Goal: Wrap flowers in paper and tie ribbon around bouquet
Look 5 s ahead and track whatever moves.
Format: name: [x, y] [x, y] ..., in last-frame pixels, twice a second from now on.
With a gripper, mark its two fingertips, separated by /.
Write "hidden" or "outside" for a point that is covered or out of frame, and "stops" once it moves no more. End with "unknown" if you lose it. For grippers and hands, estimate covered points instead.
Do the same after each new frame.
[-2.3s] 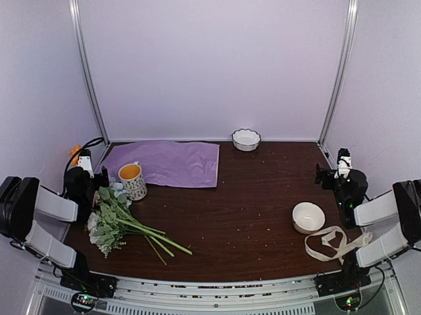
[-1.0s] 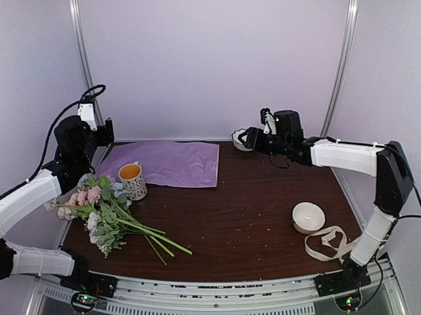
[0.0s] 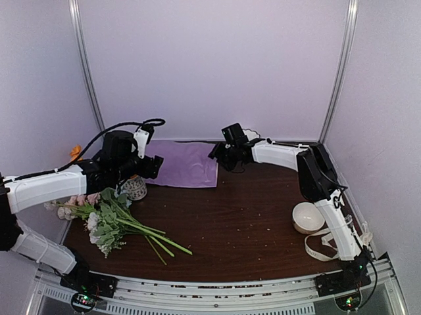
purple and pink wrapping paper: [164, 164] [164, 164] [163, 164] [161, 163] [159, 162] [158, 161] [158, 161] [156, 162] stops
robot's left gripper: [141, 152]/[162, 160] [141, 152]/[162, 161] [141, 152]/[162, 162] [141, 152]/[162, 162] [141, 153]/[162, 163] [141, 154]/[162, 164] [141, 154]/[162, 164] [142, 158]/[162, 169] [143, 162]/[163, 173] [144, 163]/[164, 174] [146, 165]/[165, 176]
robot's right gripper: [210, 156]/[220, 164] [211, 155]/[218, 165] [213, 152]/[220, 163] [209, 152]/[215, 163] [203, 151]/[207, 160] [202, 151]/[202, 152] [202, 152]/[206, 160] [202, 156]/[207, 166] [195, 149]/[199, 158] [197, 162]/[204, 170] [200, 172]/[208, 181]

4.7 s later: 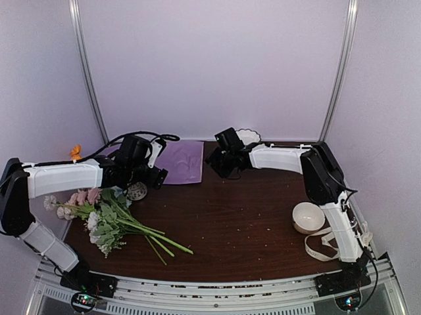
purple and pink wrapping paper: [154, 161] [154, 161] [152, 160] [151, 160] [151, 160] [151, 160] [152, 160] [170, 164] [194, 188] [202, 211] [204, 211]
robot's left gripper: [146, 164]/[165, 175] [146, 165]/[166, 176] [146, 163]/[165, 175] [146, 163]/[165, 175] [145, 163]/[165, 175] [145, 163]/[165, 175] [145, 163]/[165, 175] [146, 164]/[165, 175] [156, 176]/[173, 186] [154, 185]/[170, 196] [145, 198]/[161, 207]
robot's right gripper: [205, 162]/[215, 171] [197, 173]/[204, 182] [194, 174]/[198, 180] [192, 170]/[192, 171] [194, 171]/[195, 172] [192, 173]/[195, 178] [191, 173]/[191, 173] [207, 172]/[208, 172] [232, 207]/[233, 206] [230, 221]/[246, 207] [220, 192]/[235, 189]

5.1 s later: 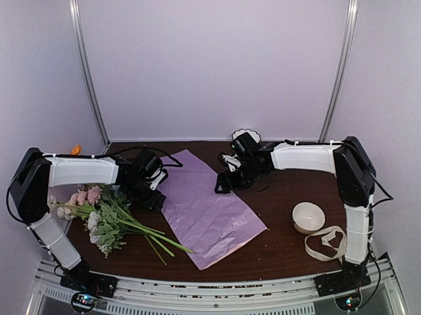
purple and pink wrapping paper: [205, 211] [206, 211] [207, 212] [208, 213] [218, 181] [221, 175] [214, 201] [211, 202] [210, 201] [210, 207] [209, 213]
robot's left gripper: [145, 198]/[161, 208] [148, 202]/[163, 212] [150, 204]/[165, 214] [152, 202]/[167, 212] [161, 172]/[176, 181] [170, 128]/[186, 137] [167, 136]/[188, 141] [147, 153]/[171, 156] [142, 164]/[166, 165] [155, 171]/[158, 171] [163, 165]/[163, 165]
robot's right gripper: [217, 191]/[231, 188] [207, 178]/[226, 174] [210, 188]/[220, 187] [203, 184]/[204, 184] [223, 153]/[224, 153] [220, 169]/[220, 168] [205, 183]/[205, 182] [202, 186]/[203, 185] [202, 187]/[202, 186] [200, 188]/[200, 187] [212, 168]/[228, 153]

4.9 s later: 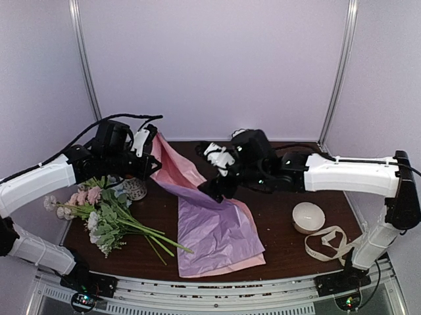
purple and pink wrapping paper: [209, 217] [208, 204] [210, 202] [212, 199] [215, 194] [219, 193] [224, 195] [229, 196] [228, 199] [224, 200] [227, 204]
robot's left gripper: [160, 166]/[161, 166] [163, 165]/[163, 165] [164, 167]/[164, 167] [163, 166]/[163, 166] [155, 140]/[155, 140] [162, 112]/[162, 112] [180, 111]/[180, 111] [182, 120]/[194, 133] [169, 131]/[184, 144] [166, 183]/[179, 196] [165, 187]/[177, 199]
robot's right gripper: [199, 188]/[215, 166] [217, 167]/[229, 163] [257, 159]/[263, 158] [240, 164]/[240, 164] [270, 146]/[271, 146] [293, 155]/[293, 155] [297, 153]/[298, 153] [297, 164]/[297, 164] [297, 172]/[297, 172] [273, 172]/[274, 172] [296, 167]/[310, 174]

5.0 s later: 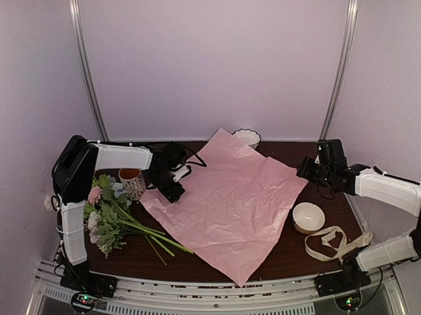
orange flower stem: [105, 196] [105, 196] [105, 196] [105, 195] [105, 194] [103, 191] [89, 165] [80, 134] [79, 124] [86, 147] [89, 153]
blue flower stem: [113, 199] [113, 199] [113, 199] [113, 199] [113, 199] [110, 197] [89, 182] [87, 147] [90, 134] [92, 170] [92, 175]
robot's left gripper: [164, 187]/[177, 199] [140, 142]/[159, 149] [72, 177]/[87, 170] [76, 179]/[88, 171] [77, 168]/[86, 162] [83, 177]/[90, 174] [68, 142]/[69, 142] [66, 87]/[66, 87] [67, 87]/[68, 87] [68, 108]/[69, 108] [71, 116]/[72, 116]
robot's right gripper: [297, 166]/[312, 172] [280, 153]/[296, 152] [246, 173]/[261, 166] [247, 175]/[261, 167] [244, 176]/[257, 167] [244, 178]/[257, 169] [243, 179]/[255, 170] [234, 172]/[247, 163] [198, 163]/[208, 152] [108, 172]/[119, 159] [101, 187]/[111, 176]

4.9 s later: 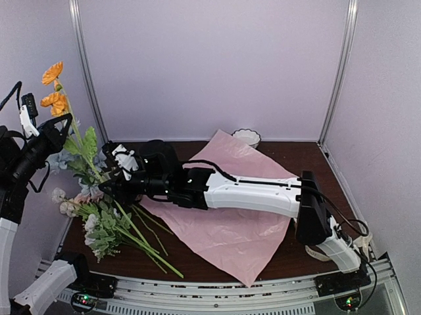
orange flower stem: [89, 153] [91, 155] [95, 148] [194, 106] [212, 159] [216, 173] stops
blue flower stem: [92, 176] [93, 172] [109, 191] [115, 190] [115, 190] [115, 190] [114, 185] [104, 151] [95, 116] [116, 100] [163, 101]
robot's left gripper: [71, 116]/[71, 115] [74, 117]/[74, 117] [57, 135]/[75, 124] [60, 149]/[80, 138] [76, 168]/[93, 159] [89, 182]/[107, 173] [98, 175]/[99, 175] [67, 126]/[68, 126] [60, 81]/[61, 81] [101, 75]/[101, 75] [108, 72]/[108, 72]
robot's right gripper: [100, 187]/[110, 176] [108, 191]/[109, 190] [114, 174]/[115, 173] [202, 136]/[203, 136] [220, 175]/[226, 175] [225, 174]/[237, 173] [228, 176]/[240, 175] [219, 169]/[231, 167] [153, 171]/[162, 159] [121, 168]/[137, 152] [132, 161]/[133, 160]

